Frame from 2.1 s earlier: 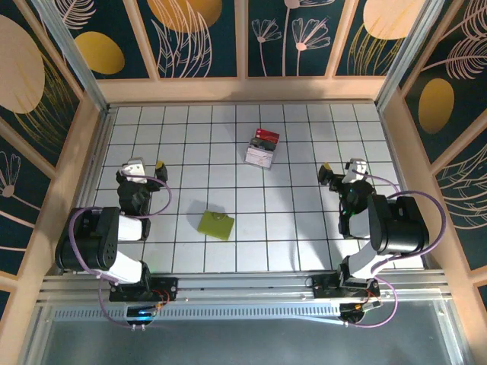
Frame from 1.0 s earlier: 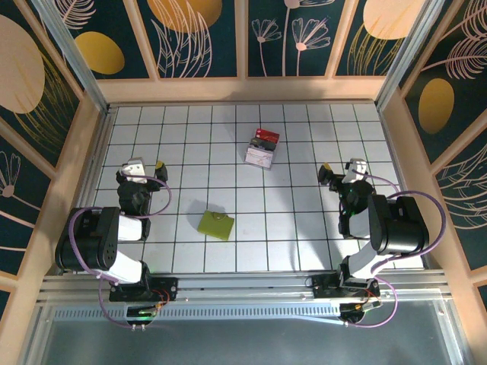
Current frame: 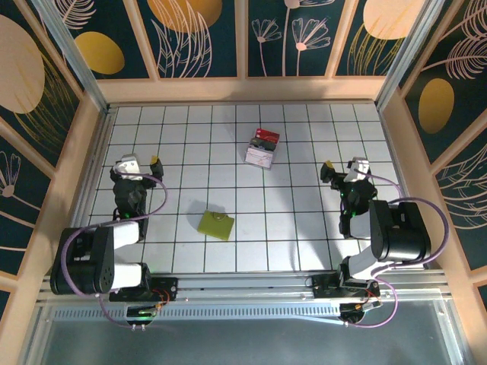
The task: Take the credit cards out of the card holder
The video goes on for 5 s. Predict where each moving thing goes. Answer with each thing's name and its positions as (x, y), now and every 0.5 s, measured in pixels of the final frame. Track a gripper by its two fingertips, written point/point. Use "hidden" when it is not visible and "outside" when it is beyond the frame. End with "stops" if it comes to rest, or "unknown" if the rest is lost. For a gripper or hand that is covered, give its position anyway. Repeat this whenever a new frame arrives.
clear stand with cards: (262, 148) (262, 148) (262, 148) (262, 148) (262, 148) (262, 148) (262, 148) (261, 151) (250, 158) (242, 162) (242, 162)
robot's left gripper: (123, 162)/(151, 156) (114, 152)/(141, 141) (129, 153)/(151, 142) (161, 150)/(183, 141) (194, 139)/(209, 132) (228, 140)/(240, 136) (247, 139)/(255, 136) (249, 146)/(254, 145) (234, 159)/(240, 157) (226, 163)/(234, 159) (208, 158)/(225, 150)
robot's right gripper: (331, 160)/(357, 162) (342, 150)/(369, 156) (333, 138)/(359, 149) (304, 137)/(328, 147) (283, 142)/(303, 150) (272, 142)/(289, 149) (269, 145)/(282, 150) (267, 148)/(276, 151) (255, 153)/(263, 155) (247, 156)/(255, 159) (254, 149)/(267, 152)

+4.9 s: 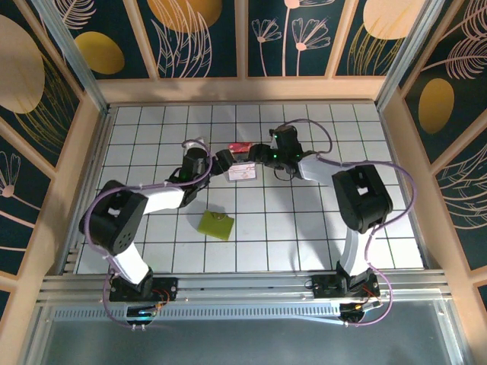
green card holder wallet: (216, 225) (216, 225) (216, 225) (218, 222) (224, 214) (224, 215) (220, 217) (223, 210) (226, 205) (228, 192) (233, 185)
robot's left gripper: (215, 158)/(229, 151) (172, 181)/(193, 168) (149, 197)/(170, 180) (147, 201)/(168, 184) (169, 194)/(184, 183) (195, 216)/(209, 204) (205, 212)/(215, 204) (210, 203)/(218, 196) (216, 197)/(218, 196) (220, 183)/(220, 183) (228, 175)/(228, 175)
robot's right gripper: (251, 152)/(264, 154) (227, 193)/(241, 186) (211, 230)/(225, 208) (211, 230)/(223, 207) (223, 212)/(233, 204) (226, 211)/(235, 206) (225, 213)/(232, 210) (228, 209)/(234, 208) (229, 205)/(235, 204) (237, 184)/(247, 183) (259, 164)/(274, 165)

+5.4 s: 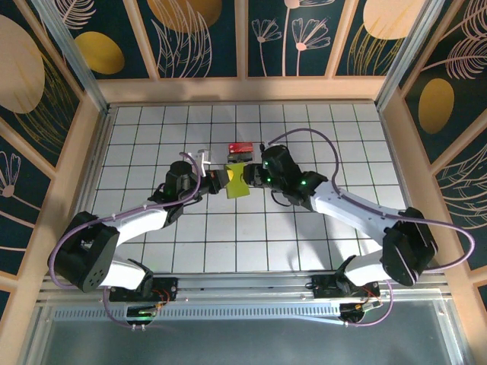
green card holder wallet: (237, 180) (238, 179) (237, 179) (238, 177) (238, 175) (238, 174) (238, 173) (238, 174) (238, 174) (239, 172) (241, 167)
robot's left gripper: (230, 171)/(230, 171) (231, 169)/(231, 169) (231, 170)/(231, 170) (230, 170)/(231, 170) (230, 166)/(230, 166) (230, 165)/(230, 165) (230, 164)/(230, 164) (230, 166)/(230, 166) (230, 166)/(230, 166) (230, 163)/(230, 163) (238, 154)/(238, 154)
robot's right gripper: (246, 168)/(259, 167) (240, 173)/(252, 172) (243, 172)/(247, 172) (249, 171)/(251, 171) (259, 171)/(263, 171) (243, 170)/(255, 170) (240, 170)/(250, 169) (244, 169)/(245, 169) (249, 169)/(249, 169) (260, 165)/(267, 165) (259, 154)/(279, 146)

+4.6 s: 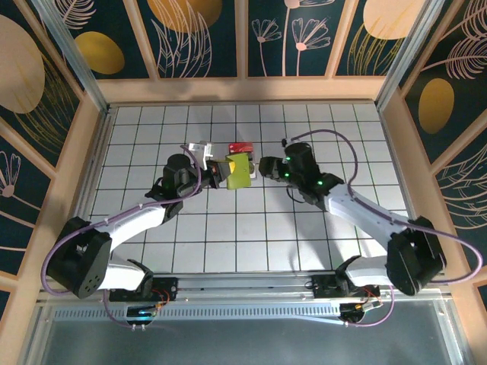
robot's left gripper: (231, 161)/(231, 161) (238, 153)/(238, 153) (237, 154)/(237, 154) (235, 157)/(235, 157) (235, 158)/(235, 159) (234, 160)/(234, 160) (236, 163)/(236, 163) (238, 164)/(239, 164) (239, 164)/(239, 164) (239, 154)/(245, 163) (240, 157)/(247, 163)
robot's right gripper: (263, 160)/(278, 161) (259, 156)/(278, 146) (259, 164)/(270, 156) (257, 166)/(262, 159) (255, 169)/(259, 161) (255, 170)/(259, 161) (256, 167)/(258, 162) (257, 167)/(261, 158) (256, 168)/(256, 167) (259, 165)/(259, 165) (250, 165)/(251, 165)

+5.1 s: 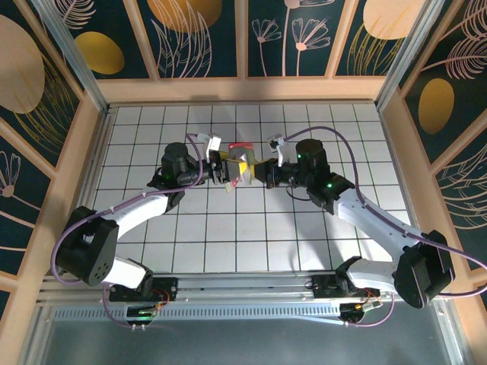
green card holder wallet: (241, 168) (241, 169) (241, 169) (243, 169) (244, 169) (246, 171) (250, 180) (254, 193) (258, 206) (254, 208) (251, 208)
robot's left gripper: (240, 157)/(247, 162) (242, 159)/(244, 161) (242, 160)/(244, 160) (243, 161)/(245, 162) (243, 162)/(247, 164) (245, 162)/(246, 163) (244, 164)/(246, 165) (252, 180)/(253, 181) (256, 200)/(258, 200) (245, 200)/(257, 200) (221, 189)/(237, 189)
robot's right gripper: (251, 164)/(251, 164) (249, 165)/(254, 161) (241, 170)/(257, 159) (242, 171)/(257, 161) (250, 169)/(256, 165) (254, 169)/(260, 166) (260, 168)/(271, 166) (288, 164)/(304, 165) (285, 171)/(297, 173) (269, 186)/(277, 187) (261, 193)/(266, 193)

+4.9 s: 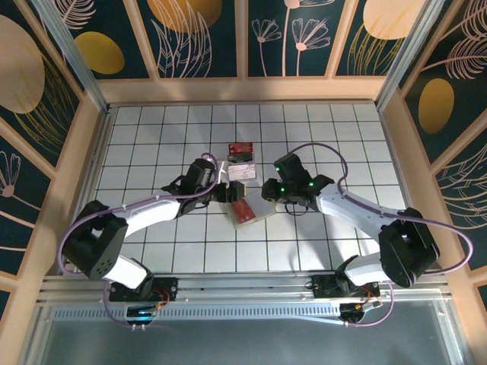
green card holder wallet: (251, 208) (251, 209) (253, 208) (259, 204) (263, 200) (263, 201) (263, 201) (263, 200) (262, 201) (261, 198) (259, 196)
robot's left gripper: (228, 187)/(243, 187) (219, 206)/(231, 205) (224, 212)/(235, 212) (233, 205)/(242, 205) (239, 192)/(248, 193) (238, 197)/(244, 198) (243, 201)/(247, 201) (243, 200)/(247, 200) stops
robot's right gripper: (264, 189)/(270, 190) (255, 198)/(259, 198) (259, 201)/(262, 201) (268, 194)/(270, 195) (277, 187)/(280, 188) (265, 183)/(270, 185) (259, 197)/(264, 199) (256, 197)/(261, 199) (256, 198)/(259, 199) (256, 195)/(258, 196) (256, 192)/(257, 193)

